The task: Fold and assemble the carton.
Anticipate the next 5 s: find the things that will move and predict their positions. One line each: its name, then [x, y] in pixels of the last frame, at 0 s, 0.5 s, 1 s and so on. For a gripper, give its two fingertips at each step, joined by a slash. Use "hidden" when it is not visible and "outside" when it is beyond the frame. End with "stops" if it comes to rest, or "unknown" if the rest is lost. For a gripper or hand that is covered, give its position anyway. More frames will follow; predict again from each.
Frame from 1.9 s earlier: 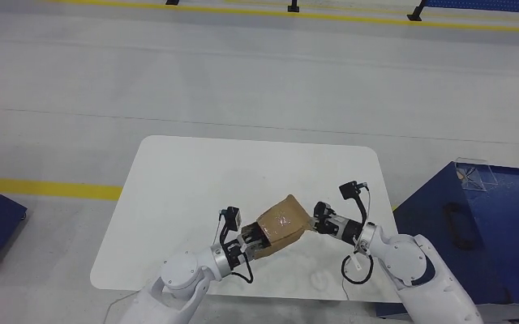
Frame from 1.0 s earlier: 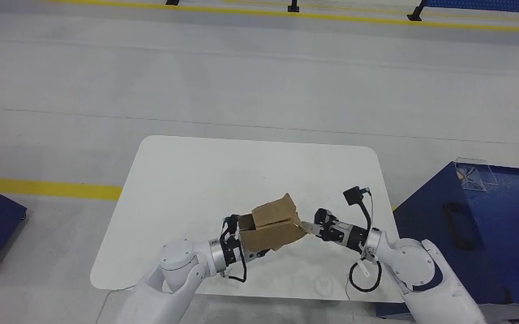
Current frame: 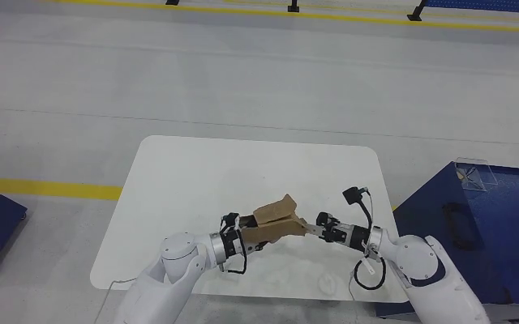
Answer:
brown cardboard carton: [272, 223] [270, 215] [273, 216] [281, 222] [282, 223] [270, 213] [267, 211] [267, 212] [269, 216] [269, 219] [267, 221]
robot's left gripper: [282, 226]/[282, 225] [285, 225]/[285, 225] [287, 225]/[287, 224] [292, 228]/[292, 228] [292, 228]/[292, 228] [281, 214]/[281, 214] [277, 209]/[277, 208] [279, 212]/[279, 212] [280, 216]/[280, 215] [281, 220]/[281, 219] [279, 221]/[279, 221]
robot's right gripper: [303, 227]/[316, 220] [303, 232]/[313, 223] [312, 217]/[324, 210] [306, 211]/[316, 207] [296, 215]/[308, 210] [310, 203]/[323, 200] [304, 210]/[319, 206] [288, 214]/[304, 208] [290, 205]/[313, 195] [289, 194]/[320, 183] [280, 204]/[313, 189]

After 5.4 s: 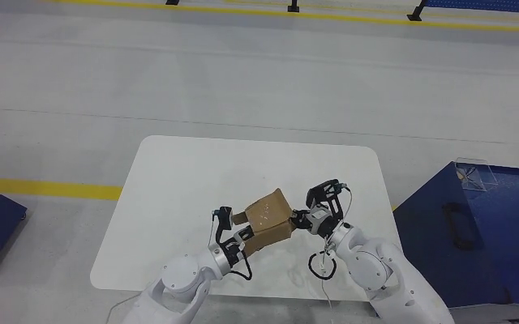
brown cardboard carton: [266, 222] [265, 217] [263, 215] [261, 213] [259, 211] [258, 212] [260, 215] [264, 217] stops
robot's left gripper: [279, 222]/[279, 222] [277, 218]/[277, 218] [268, 210]/[268, 209] [269, 211]/[269, 211] [270, 212]/[270, 212] [273, 214]/[273, 214] [276, 217]/[276, 216] [282, 220]/[282, 220] stops
robot's right gripper: [275, 210]/[307, 194] [283, 202]/[317, 189] [285, 203]/[320, 190] [267, 205]/[304, 189] [279, 197]/[309, 188] [290, 217]/[307, 214] [294, 214]/[305, 211] [293, 210]/[304, 208] [290, 210]/[302, 207] [285, 213]/[298, 209] [294, 207]/[308, 206]

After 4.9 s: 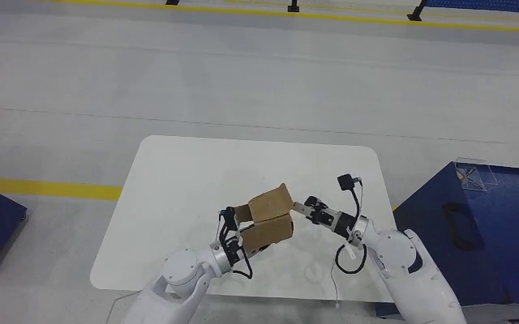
brown cardboard carton: [265, 219] [265, 218] [266, 218] [267, 217] [272, 215] [265, 230] [260, 234] [264, 233] stops
robot's left gripper: [284, 223]/[284, 223] [284, 222]/[284, 221] [284, 221]/[284, 221] [285, 221]/[285, 221] [286, 223]/[286, 222] [275, 254]/[274, 254] [267, 250]/[266, 250] [297, 252]/[278, 230] [313, 223]/[301, 178] stops
robot's right gripper: [293, 205]/[305, 204] [285, 213]/[298, 210] [347, 170]/[355, 173] [358, 169]/[369, 171] stops

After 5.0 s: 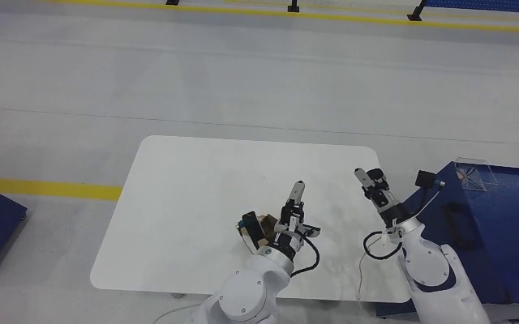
robot's left gripper: [311, 223]/[299, 181] [258, 258]/[268, 211] [247, 274]/[259, 228] [245, 277]/[260, 233] [250, 269]/[268, 227] [248, 270]/[266, 228] [258, 275]/[277, 233] [244, 246]/[251, 200] [246, 238]/[245, 191] stops
robot's right gripper: [356, 171]/[368, 172] [305, 194]/[339, 183] [287, 208]/[322, 193] [277, 219]/[311, 201] [274, 226]/[308, 206] [274, 226]/[307, 204] [270, 222]/[303, 200] [280, 219]/[312, 196] [270, 261]/[296, 224] [279, 241]/[309, 212] [291, 223]/[326, 198]

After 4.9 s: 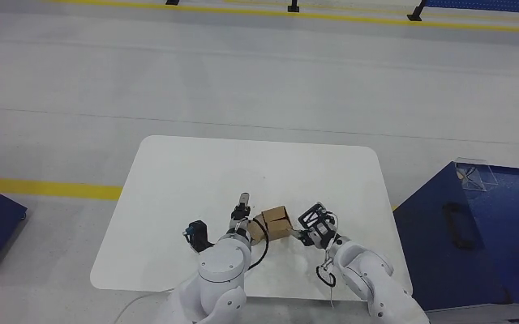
robot's left gripper: [246, 238]/[245, 191] [260, 229]/[250, 187] [262, 237]/[250, 209] [262, 240]/[253, 212] [257, 235]/[248, 208] [244, 225]/[236, 203] [245, 213]/[239, 197] [246, 232]/[238, 205] [249, 227]/[239, 200] [240, 210]/[224, 191] [255, 206]/[239, 187]
robot's right gripper: [286, 231]/[320, 205] [295, 209]/[333, 189] [281, 211]/[319, 189] [272, 220]/[307, 195] [273, 222]/[307, 197] [274, 223]/[308, 198] [276, 223]/[310, 198] [275, 223]/[309, 198] [276, 225]/[309, 199] [274, 226]/[307, 200] [279, 222]/[312, 197]

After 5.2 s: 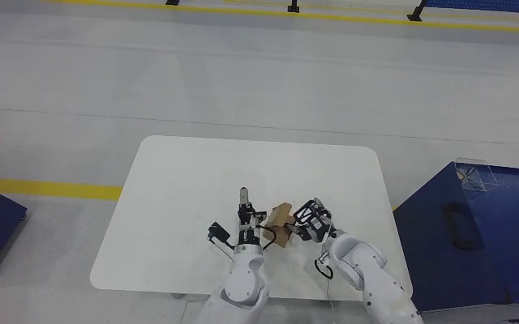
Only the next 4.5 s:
brown cardboard carton: [281, 225] [284, 227] [286, 230] [287, 230] [287, 230] [287, 230] [288, 230] [291, 231] stops
robot's left gripper: [258, 209]/[243, 187] [260, 214]/[248, 188] [270, 225]/[260, 199] [270, 225]/[260, 200] [265, 222]/[287, 204] [266, 239]/[292, 221] [265, 236]/[284, 220] [274, 236]/[288, 224] [278, 237]/[290, 226] [279, 239]/[291, 227]
robot's right gripper: [286, 228]/[318, 200] [316, 225]/[350, 202] [299, 224]/[332, 203] [296, 210]/[331, 194] [299, 208]/[338, 194] [298, 212]/[336, 197] [304, 207]/[342, 197] [304, 209]/[342, 199] [298, 218]/[333, 205] [298, 218]/[333, 206]

